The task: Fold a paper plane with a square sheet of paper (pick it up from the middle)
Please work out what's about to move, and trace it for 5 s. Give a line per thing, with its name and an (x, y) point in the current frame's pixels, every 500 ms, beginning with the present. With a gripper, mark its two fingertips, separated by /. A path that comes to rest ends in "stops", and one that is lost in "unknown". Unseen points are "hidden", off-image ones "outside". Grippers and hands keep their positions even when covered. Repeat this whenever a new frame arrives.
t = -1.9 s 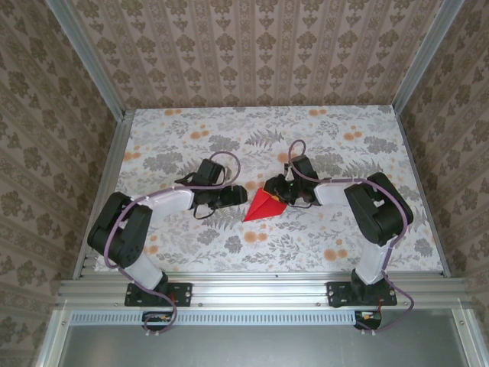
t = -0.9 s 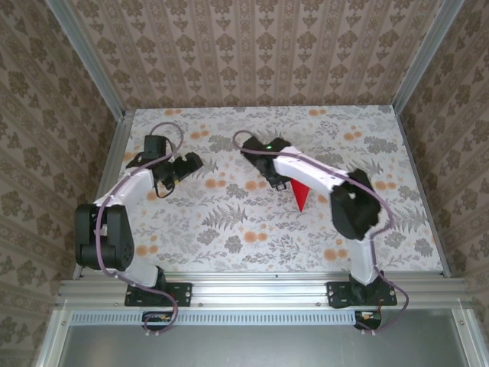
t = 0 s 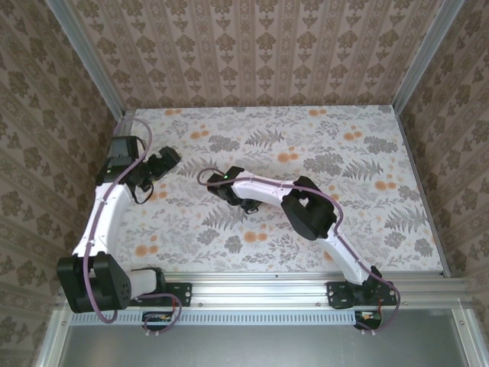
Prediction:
red folded paper: hidden hidden hidden (265, 201) (252, 186) (241, 168) (240, 167) (242, 174) (246, 182) (254, 193) (256, 195)
robot's left gripper: (158, 173)/(176, 155) (164, 186)/(181, 168) (189, 193)/(209, 179) (204, 199)/(224, 187) (218, 203)/(234, 192) (236, 187)/(244, 179) (235, 180)/(239, 175) (235, 175)/(235, 174) (243, 187)/(243, 186) (248, 198)/(248, 198) (249, 199)/(249, 199)
robot's right gripper: (262, 199)/(267, 194) (234, 205)/(247, 196) (265, 190)/(278, 185) (261, 191)/(269, 188) (256, 175)/(257, 176) (247, 152)/(247, 153) (247, 153)/(248, 154) (248, 155)/(248, 157) (263, 164)/(270, 171) (260, 191)/(265, 193) (258, 206)/(260, 207)

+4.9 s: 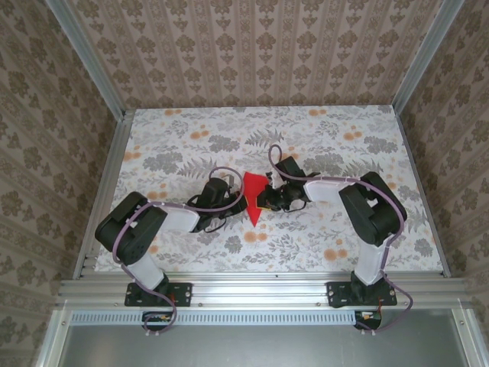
red folded paper: (256, 195) (257, 194) (257, 194) (258, 193) (260, 193) (262, 195) (261, 195) (261, 194) (262, 195) (267, 202) (269, 203)
robot's left gripper: (249, 200)/(249, 199) (251, 198)/(253, 197) (255, 202)/(257, 201) (256, 208)/(259, 208) (256, 209)/(257, 209) (256, 211)/(256, 211) (254, 209)/(258, 210) (249, 210)/(253, 210) (251, 212)/(251, 212) (254, 216)/(254, 216) (256, 216)/(256, 216)
robot's right gripper: (257, 206)/(259, 206) (260, 207)/(262, 208) (261, 208)/(262, 208) (261, 207)/(262, 207) (264, 202)/(269, 205) (264, 195)/(266, 197) (265, 200)/(267, 201) (265, 199)/(267, 200) (264, 197)/(267, 200) (263, 187)/(271, 194) (258, 187)/(269, 198)

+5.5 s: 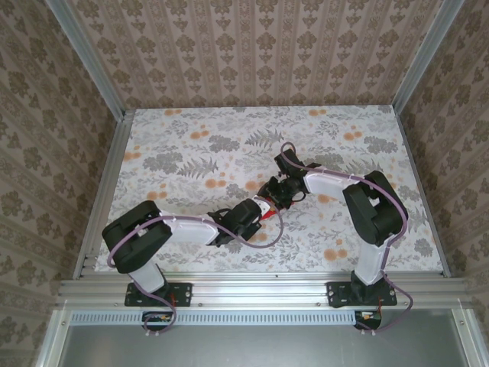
robot's left gripper: (256, 216)/(256, 216) (255, 215)/(256, 216) (243, 208)/(255, 213) (241, 208)/(251, 209) (250, 210)/(256, 212) (250, 210)/(256, 213) (250, 210)/(256, 214) (251, 211)/(257, 214) (249, 201)/(256, 203) (259, 203)/(260, 204) (261, 204)/(261, 204)
robot's right gripper: (259, 199)/(267, 205) (266, 202)/(266, 202) (266, 199)/(266, 199) (262, 195)/(262, 195) (262, 195)/(262, 195) (262, 196)/(262, 196) (264, 199)/(264, 199) (267, 204)/(267, 204) stops

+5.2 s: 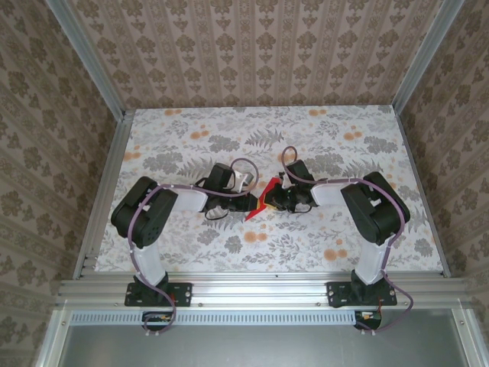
robot's left gripper: (261, 204)/(262, 204) (260, 206)/(261, 206) (260, 206)/(260, 206) (257, 209)/(257, 209) (255, 212)/(257, 212) (252, 214)/(256, 213) (246, 212)/(251, 210) (241, 218)/(247, 219) (246, 213)/(250, 215) (247, 216)/(248, 216) (249, 217)/(251, 218)

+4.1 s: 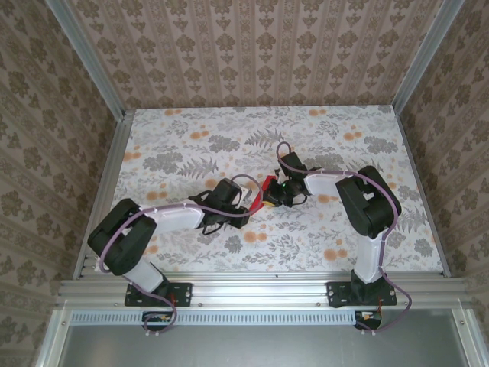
robot's left gripper: (246, 213)/(250, 215) (247, 216)/(248, 216) (248, 216)/(252, 218) (251, 203)/(253, 203) (251, 209)/(252, 209) (252, 210)/(253, 210) (254, 213)/(255, 213) (256, 215)/(257, 215) (257, 218)/(258, 218) (255, 227)/(256, 227) (254, 211)/(255, 211)

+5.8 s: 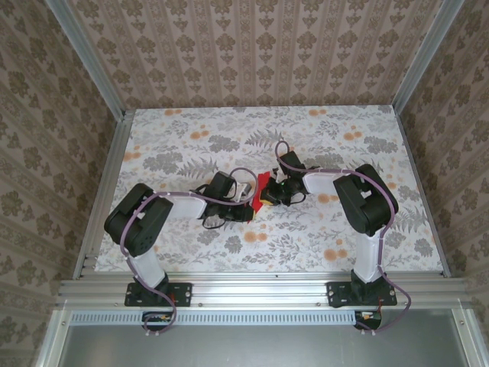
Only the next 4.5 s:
robot's right gripper: (262, 202)/(263, 202) (268, 198)/(273, 201) (268, 199)/(269, 199) (271, 193)/(275, 194) (262, 200)/(264, 200) (263, 200)/(265, 201) (262, 199)/(264, 199) (263, 203)/(264, 203) (262, 204)/(263, 205) (264, 199)/(266, 200)

